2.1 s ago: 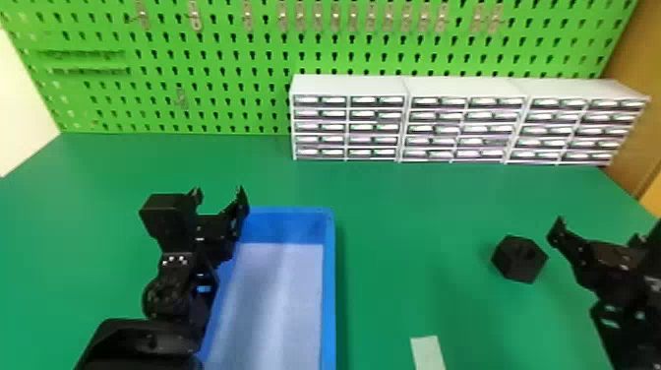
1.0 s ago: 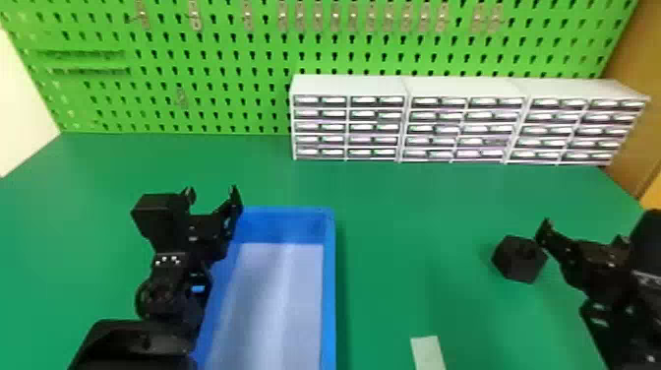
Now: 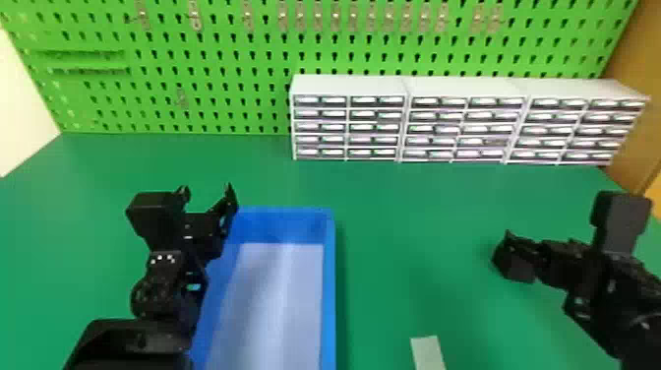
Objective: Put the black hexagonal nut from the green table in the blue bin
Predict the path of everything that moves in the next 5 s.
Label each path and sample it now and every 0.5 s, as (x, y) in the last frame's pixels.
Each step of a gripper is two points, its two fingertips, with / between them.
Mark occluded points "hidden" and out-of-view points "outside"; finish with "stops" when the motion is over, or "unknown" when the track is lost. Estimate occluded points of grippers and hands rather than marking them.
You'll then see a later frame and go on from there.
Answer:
right gripper: (507, 234)/(570, 242) (499, 247)/(544, 247) (495, 257)/(529, 251) (499, 262)/(526, 252) (503, 266)/(526, 253) (508, 268)/(526, 254) (511, 267)/(526, 254) (511, 267)/(526, 253) (510, 265)/(525, 253) (508, 259)/(521, 251) (503, 244)/(516, 246)

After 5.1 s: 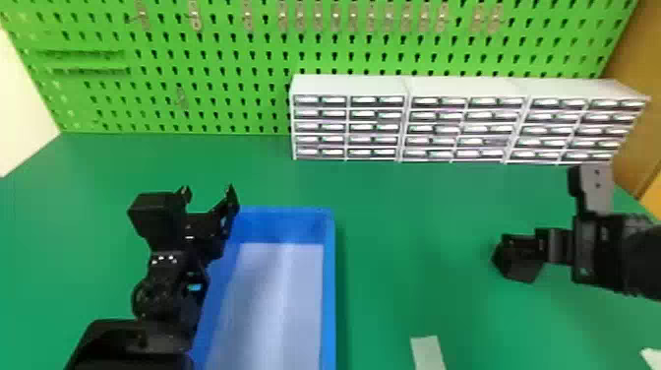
right gripper: (502, 241)/(515, 245) (494, 228)/(511, 236) (492, 224)/(506, 230) (480, 234)/(496, 240) (479, 243)/(495, 248) (479, 252)/(496, 256) (478, 260)/(498, 263) (496, 259)/(504, 265) (507, 259)/(509, 266) (513, 259)/(513, 264) (520, 246)/(517, 248)

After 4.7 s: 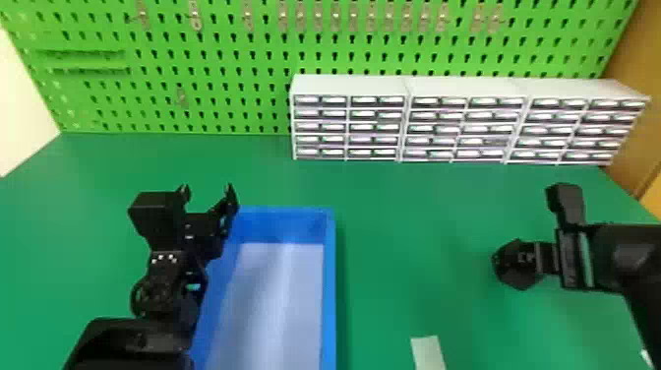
black hexagonal nut: (518, 265) (525, 240) (513, 208) (530, 177) (477, 172) (425, 166) (374, 177) (330, 202) (301, 229) (285, 251) (281, 267)
left gripper: (187, 186)/(230, 185) (188, 188)/(232, 187) (190, 189)/(233, 188) (192, 189)/(236, 188) (187, 188)/(230, 187) (182, 187)/(225, 185) (173, 185)/(217, 182) (164, 183)/(209, 180) stops
right gripper: (514, 258)/(514, 263) (524, 238)/(519, 239) (492, 208)/(506, 208) (505, 173)/(525, 172) (454, 170)/(473, 167) (403, 167)/(422, 163) (352, 181)/(371, 175) (309, 207)/(328, 201) (280, 237)/(299, 230) (266, 258)/(284, 251) (264, 269)/(282, 263)

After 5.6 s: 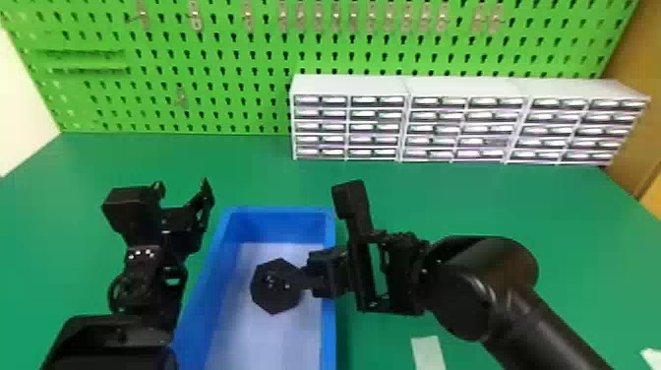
left gripper: (161, 183)/(206, 180) (160, 183)/(205, 180) (161, 183)/(206, 180) (162, 183)/(207, 180) (163, 183)/(207, 180) (165, 185)/(210, 181) (172, 184)/(217, 182) (176, 184)/(220, 182) stops
right gripper: (262, 281)/(279, 278) (315, 232)/(341, 233) (370, 189)/(408, 191) (418, 169)/(466, 172) (447, 170)/(500, 175) (466, 182)/(525, 186) (475, 191)/(537, 194) (477, 195)/(540, 198) (482, 192)/(546, 196) (490, 187)/(555, 191) (489, 187)/(554, 191)

